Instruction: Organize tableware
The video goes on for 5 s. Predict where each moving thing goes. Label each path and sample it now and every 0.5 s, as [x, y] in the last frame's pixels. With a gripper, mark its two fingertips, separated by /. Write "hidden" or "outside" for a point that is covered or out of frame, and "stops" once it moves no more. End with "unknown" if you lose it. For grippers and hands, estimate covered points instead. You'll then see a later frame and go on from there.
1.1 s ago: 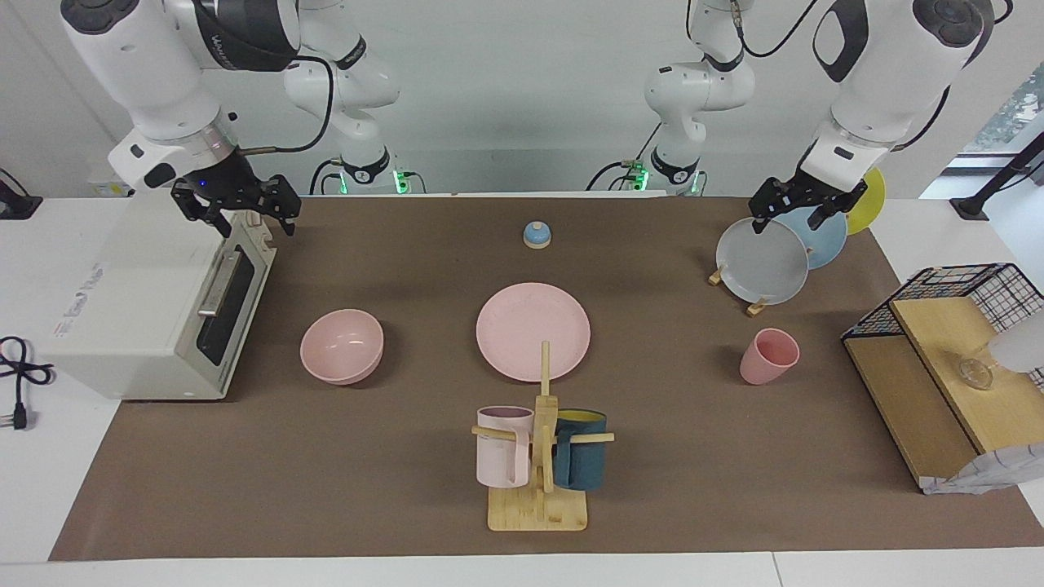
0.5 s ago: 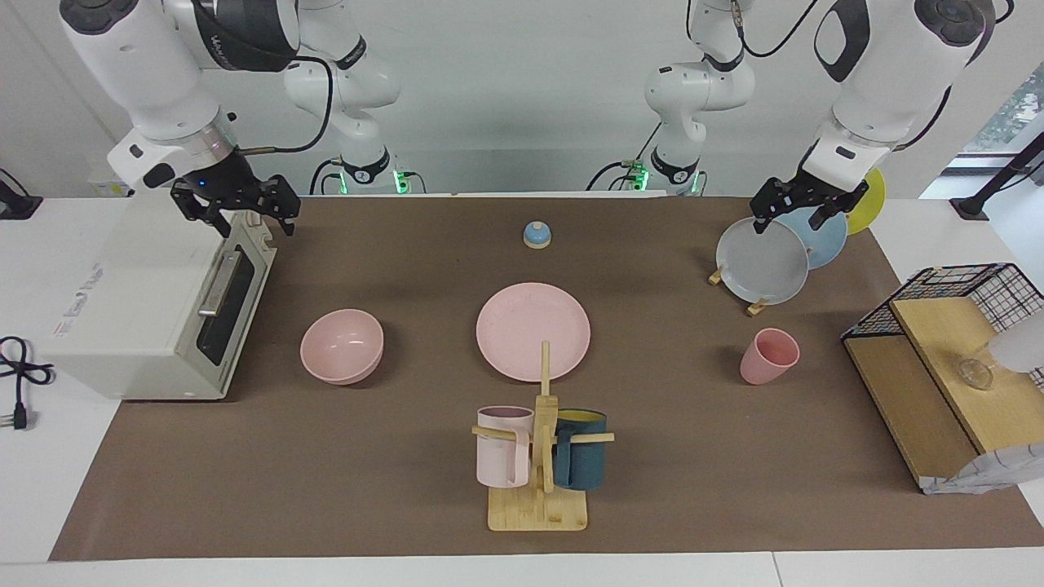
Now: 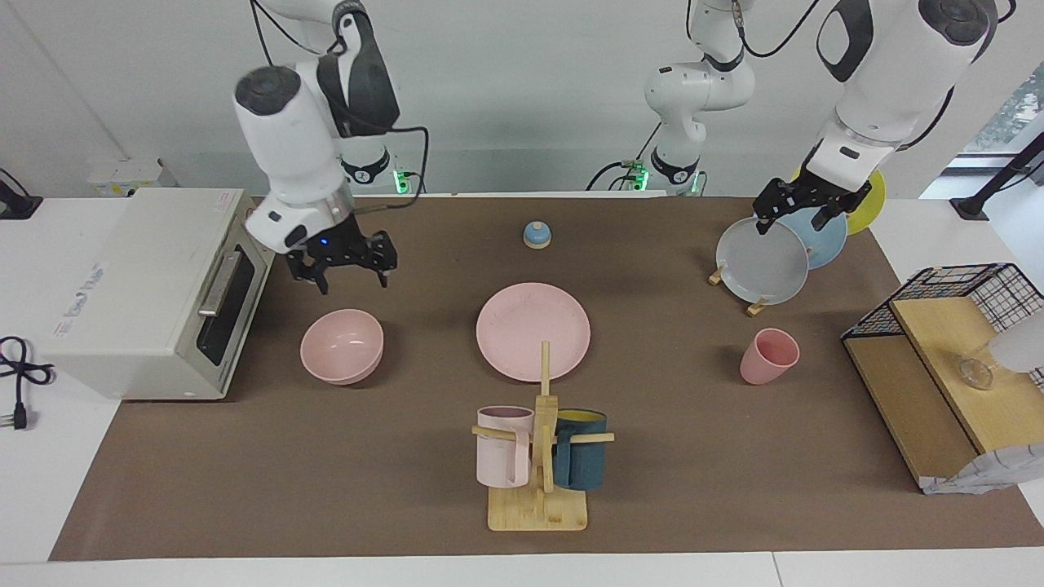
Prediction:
pink bowl: [341, 346] [341, 346] [340, 345] [359, 332] [488, 287] [529, 310] [531, 315] stops
pink handleless cup: [768, 355] [768, 355] [768, 355] [768, 355] [768, 355] [768, 355] [768, 355] [768, 355] [769, 356] [775, 348] [726, 317]
robot's left gripper: [764, 231]/[815, 227] [769, 233]/[821, 229] [775, 242]/[826, 237] [770, 271]/[820, 266] [771, 275]/[821, 270] [749, 332]/[796, 328] [731, 351]/[777, 348] [728, 358]/[772, 353] [740, 359]/[763, 356] [761, 355]/[763, 355] [717, 309]/[719, 308]
robot's right gripper: [328, 292]/[382, 285] [359, 334]/[405, 330] [368, 334]/[395, 332] [384, 328]/[386, 328] [529, 288]/[532, 288] [565, 314]/[567, 315] [566, 319]/[568, 319] [561, 316]/[576, 316] [495, 303]/[546, 306] [316, 247]/[379, 248] [246, 237]/[307, 239]

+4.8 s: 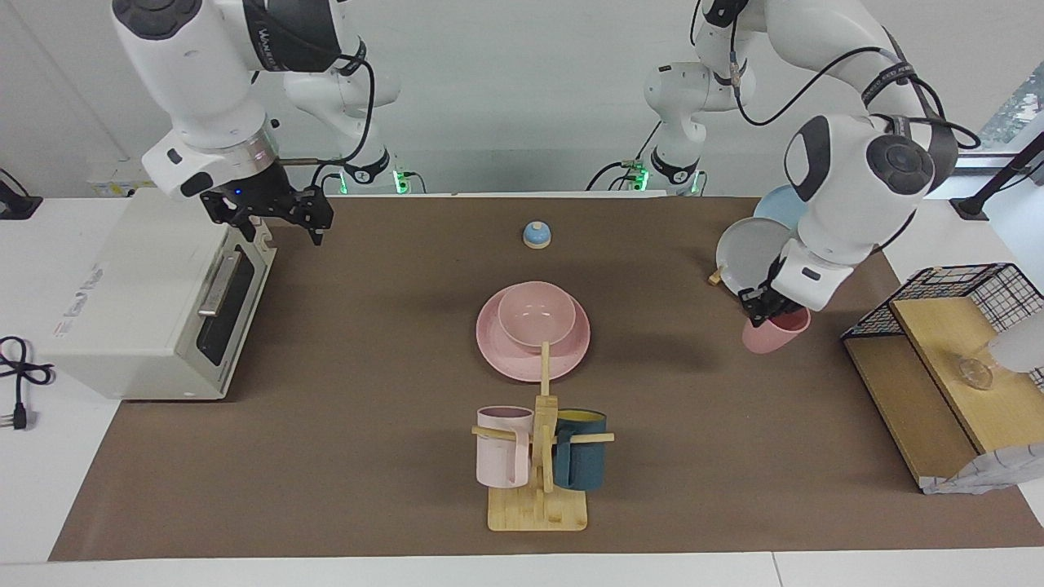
pink handleless cup: [775, 328] [629, 296] [556, 297] [542, 305] [537, 309] stops
robot's left gripper: [757, 325]/[759, 324] [601, 291]/[604, 290] [525, 299]/[527, 298] [517, 307]/[519, 307] [514, 314]/[516, 314] [502, 317]/[526, 311] [573, 292]/[621, 279] [744, 245]/[798, 237] [736, 229]/[786, 224] [749, 228]/[802, 223] [744, 224]/[795, 219]
robot's right gripper: [255, 237]/[317, 240] [240, 225]/[300, 225] [231, 232]/[289, 232] stops

